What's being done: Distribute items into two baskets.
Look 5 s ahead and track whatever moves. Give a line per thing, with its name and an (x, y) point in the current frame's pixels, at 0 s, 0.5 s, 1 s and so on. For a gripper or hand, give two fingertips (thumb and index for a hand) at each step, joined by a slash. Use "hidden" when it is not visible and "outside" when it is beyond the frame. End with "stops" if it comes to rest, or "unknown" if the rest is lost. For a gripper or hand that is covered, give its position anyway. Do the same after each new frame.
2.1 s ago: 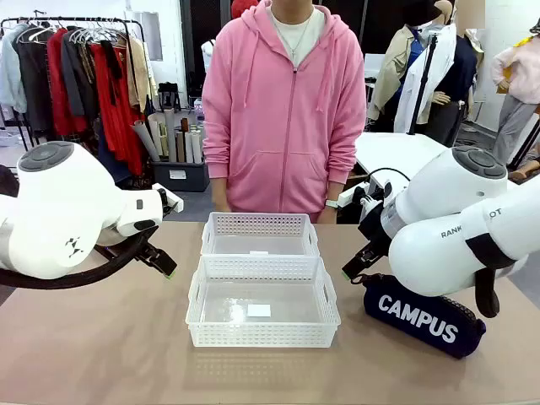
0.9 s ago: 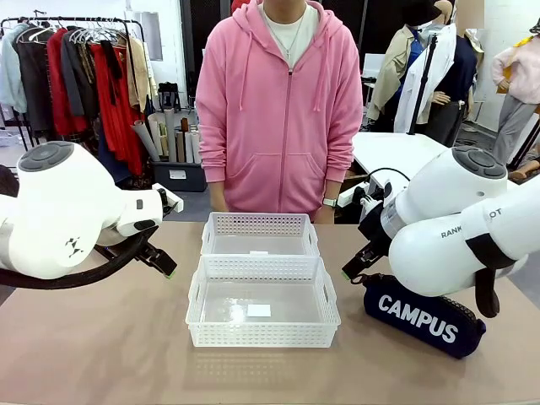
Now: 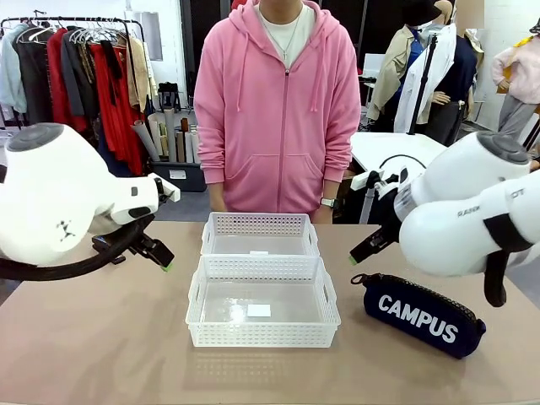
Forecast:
hand on the left: (226, 228)/(221, 239) (226, 228)/(221, 239) (225, 228)/(220, 239) (225, 228)/(220, 239) (228, 227)/(222, 238) (233, 223)/(228, 235) (231, 223)/(226, 234) (216, 225)/(211, 237) (209, 227)/(204, 239) (209, 229)/(204, 240) (216, 229)/(211, 240)
hand on the right: (310, 228)/(314, 240) (310, 227)/(313, 239) (309, 227)/(312, 239) (308, 219)/(310, 231) (317, 199)/(321, 211) (358, 203)/(376, 220) (363, 223)/(395, 242) (358, 224)/(390, 242) (358, 224)/(392, 241) (362, 228)/(396, 245) (363, 233)/(395, 253)
robot's left gripper: (167, 268)/(139, 251) (123, 236)/(94, 224) (55, 198)/(24, 188) (29, 180)/(5, 173) (32, 174)/(11, 168) (32, 175)/(10, 169) (31, 175)/(10, 169) (31, 175)/(10, 170) (37, 180)/(17, 174) (38, 182)/(22, 179) (36, 181)/(24, 180)
robot's right gripper: (379, 245)/(351, 261) (413, 225)/(386, 236) (468, 206)/(445, 208) (503, 201)/(483, 200) (506, 196)/(487, 192) (511, 192)/(492, 189) (511, 193)/(492, 190) (511, 193)/(492, 190) (497, 199)/(477, 199) (479, 214)/(463, 223) (463, 228)/(450, 245)

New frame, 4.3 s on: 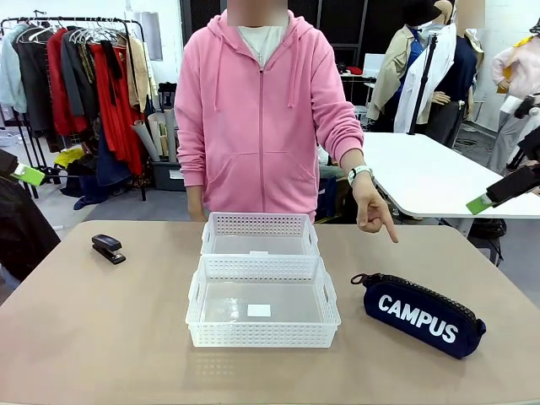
hand on the left: (206, 229)/(201, 240) (213, 229)/(208, 240) (221, 229)/(216, 240) stops
hand on the right: (361, 225)/(397, 242) (362, 231)/(396, 250) (363, 237)/(394, 258) (363, 239)/(394, 261) (363, 240)/(393, 262) (363, 241)/(392, 263) (361, 241)/(390, 263) (350, 234)/(375, 254) (330, 219)/(345, 233) (316, 224)/(323, 236) (314, 229)/(318, 241)
robot's right gripper: (488, 206)/(469, 211) (468, 224)/(454, 240) (456, 234)/(444, 254) (446, 249)/(438, 273) (430, 259)/(423, 284) (424, 266)/(418, 292) (418, 280)/(412, 305) (411, 290)/(405, 313) (414, 296)/(408, 318) (410, 307)/(408, 318) (411, 311)/(410, 313)

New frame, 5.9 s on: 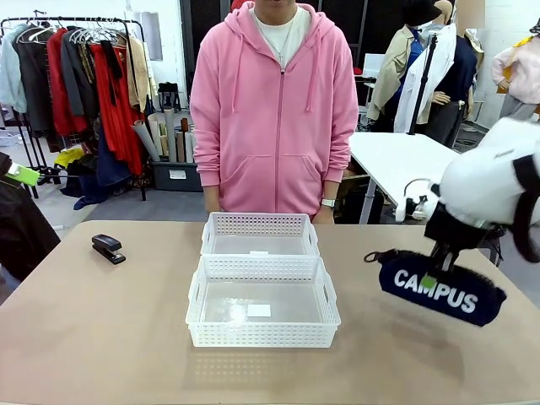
navy CAMPUS pencil case: (440, 287) (469, 237) (475, 219) (479, 205) (479, 205) (479, 205) (479, 205) (479, 205) (479, 206) (472, 203) (455, 197)
hand on the left: (221, 231)/(216, 242) (221, 231)/(216, 242) (222, 229)/(218, 240) (227, 225)/(223, 236) (254, 200)/(249, 209) (278, 172)/(268, 178) (280, 169)/(265, 176) (274, 177)/(257, 186) (273, 179)/(256, 188) (274, 180)/(257, 190) (276, 183)/(259, 193)
robot's right gripper: (427, 281)/(426, 283) (455, 233)/(455, 234) (465, 203)/(465, 205) (466, 204)/(466, 206) (466, 204)/(466, 206) (466, 204)/(466, 206) (466, 204)/(466, 206) (466, 204)/(466, 206) (466, 204)/(466, 206) (460, 204)/(460, 206) (440, 195)/(440, 197)

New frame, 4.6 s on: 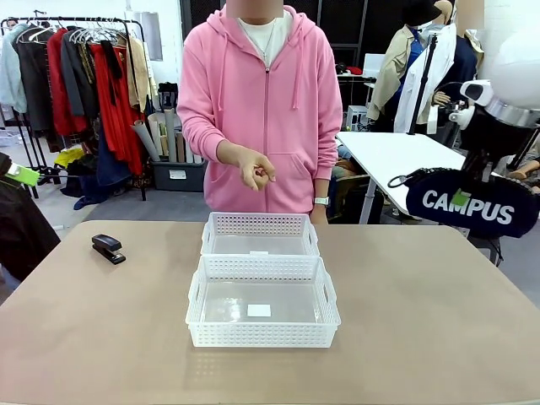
navy CAMPUS pencil case: (471, 202) (451, 196) (430, 194) (409, 192) (380, 197) (360, 203) (366, 202) (417, 211) (420, 214) stops
hand on the left: (274, 181)/(257, 191) (277, 183)/(259, 194) (278, 186)/(260, 196) (278, 187)/(261, 198) (277, 188)/(260, 199) (290, 76)/(271, 49) (308, 56)/(278, 14) (302, 64)/(273, 22) (301, 68)/(273, 28) (298, 69)/(274, 33) (293, 87)/(272, 61)
robot's right gripper: (457, 202)/(457, 203) (436, 195)/(436, 196) (420, 195)/(420, 197) (396, 192)/(397, 193) (369, 196)/(369, 197) (349, 205)/(349, 206) (344, 207)/(344, 208) (404, 213)/(405, 215) (408, 217)/(408, 218) stops

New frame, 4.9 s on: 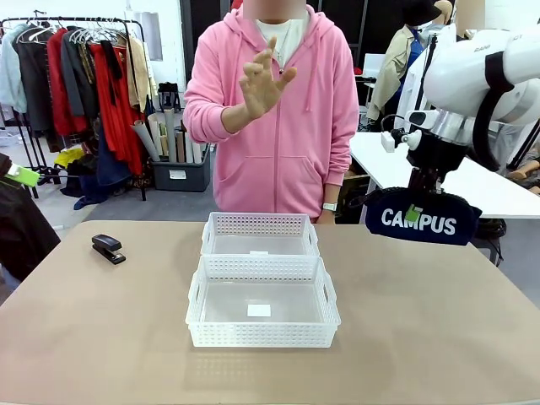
navy CAMPUS pencil case: (421, 215) (421, 215) (421, 215) (421, 215) (418, 216) (405, 224) (385, 238) (360, 247) (331, 251) (306, 256) (288, 262)
hand on the left: (295, 70)/(274, 37) (285, 155)/(264, 157) (277, 207)/(256, 230) (272, 208)/(253, 230) (270, 206)/(251, 228) (270, 206)/(250, 228) (272, 208)/(251, 230) (273, 208)/(251, 230) (273, 204)/(251, 227) (271, 202)/(249, 225) (266, 204)/(246, 226)
robot's right gripper: (408, 218)/(409, 220) (408, 218)/(409, 220) (408, 218)/(409, 220) (408, 218)/(409, 220) (407, 219)/(407, 220) (392, 225)/(393, 227) (372, 242)/(373, 243) (349, 249)/(350, 251) (318, 254)/(319, 256) (293, 261)/(294, 262) (275, 262)/(275, 263)

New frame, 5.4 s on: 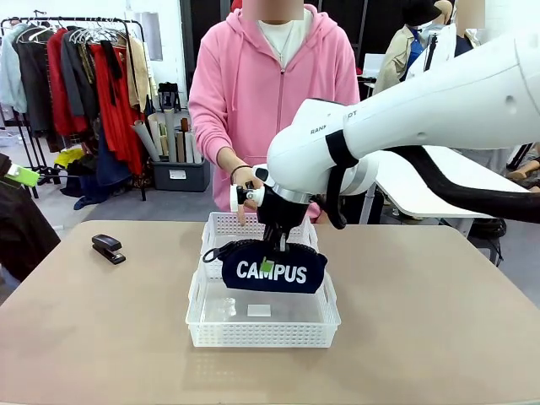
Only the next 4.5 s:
navy CAMPUS pencil case: (273, 267) (266, 279) (265, 289) (265, 294) stops
hand on the left: (262, 205)/(243, 226) (255, 201)/(241, 218) (239, 213)/(231, 226) (217, 224)/(210, 236) (222, 229)/(217, 240) (225, 229)/(220, 240) (226, 228)/(221, 239) (225, 226)/(220, 237) (223, 223)/(218, 236) (217, 220)/(210, 233)
hand on the right: (314, 231)/(318, 242) (314, 231)/(318, 242) (317, 229)/(321, 240) (320, 228)/(324, 239) (320, 227)/(324, 238) (321, 226)/(326, 237) (323, 224)/(327, 236) stops
robot's right gripper: (264, 268)/(264, 270) (257, 282)/(257, 284) (256, 291)/(256, 293) (256, 278)/(258, 291) (262, 264)/(265, 287) (275, 264)/(279, 289) (274, 266)/(278, 290) (274, 266)/(278, 290) (275, 265)/(278, 290) (317, 227)/(313, 248)

